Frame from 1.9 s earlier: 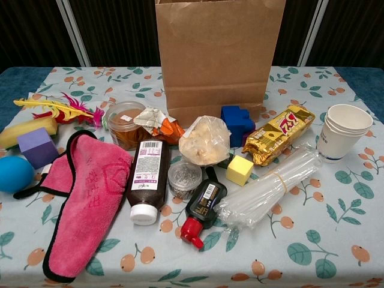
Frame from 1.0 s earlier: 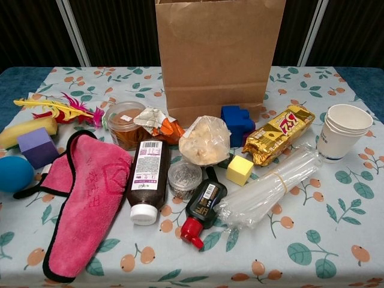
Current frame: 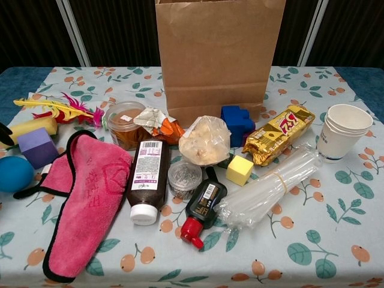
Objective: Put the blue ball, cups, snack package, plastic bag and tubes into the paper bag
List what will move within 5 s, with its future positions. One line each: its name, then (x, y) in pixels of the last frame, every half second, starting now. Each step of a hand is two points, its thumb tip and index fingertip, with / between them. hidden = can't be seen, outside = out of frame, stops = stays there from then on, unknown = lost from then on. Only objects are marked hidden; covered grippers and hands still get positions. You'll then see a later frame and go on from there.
blue ball: (14, 174) (14, 174) (14, 174) (14, 174) (14, 174) (15, 175) (14, 170) (3, 130) (2, 28) hidden hidden
left robot hand: (0, 189)/(14, 145) (0, 195)/(21, 147) (0, 197)/(19, 151) (0, 197)/(24, 156) (6, 195)/(26, 157) (15, 196)/(31, 161) (17, 189)/(30, 158) outside (6, 48)/(3, 3) outside outside

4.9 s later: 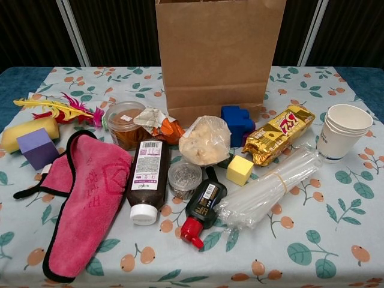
stack of white paper cups: (343, 131) (343, 131) (343, 131) (343, 131) (343, 131) (343, 131) (348, 119) (357, 101) hidden (228, 0) hidden
right robot hand: outside outside outside outside outside (368, 123)/(355, 82) (351, 122)/(343, 87) (361, 98)/(358, 73) outside outside outside

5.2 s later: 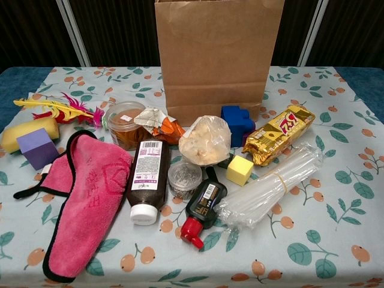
gold snack package: (278, 134) (278, 134) (278, 134) (278, 134) (278, 135) (299, 107) hidden hidden hidden hidden hidden
right robot hand: outside outside (355, 128)/(305, 98) (322, 136)/(281, 106) (300, 140)/(272, 116) (316, 115)/(292, 91) outside outside outside outside outside

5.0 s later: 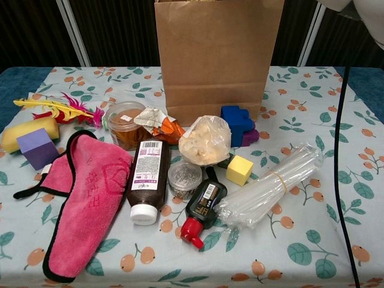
clear plastic bag of beige food: (205, 141) (205, 141) (205, 141) (205, 141) (204, 140) (201, 139) (201, 139) (204, 145) (174, 45) hidden hidden
right robot hand: outside outside outside outside (272, 112)/(242, 49) (210, 160)/(176, 95) (206, 163)/(177, 106) (203, 158)/(192, 128) (171, 57)/(163, 21) outside outside

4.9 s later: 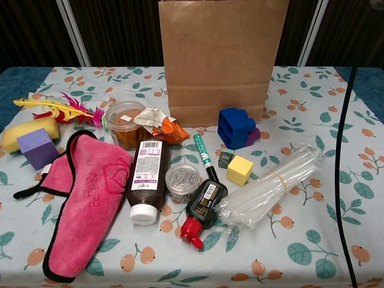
bundle of clear plastic tubes: (269, 188) (269, 188) (269, 188) (269, 188) (269, 188) (269, 188) (269, 188) (269, 188) (271, 188) (273, 122) hidden
right robot hand: outside outside outside outside (383, 132)/(333, 82) (317, 194)/(254, 151) (293, 205)/(235, 168) (286, 218)/(231, 187) (268, 209)/(235, 189) (259, 150)/(227, 116) outside

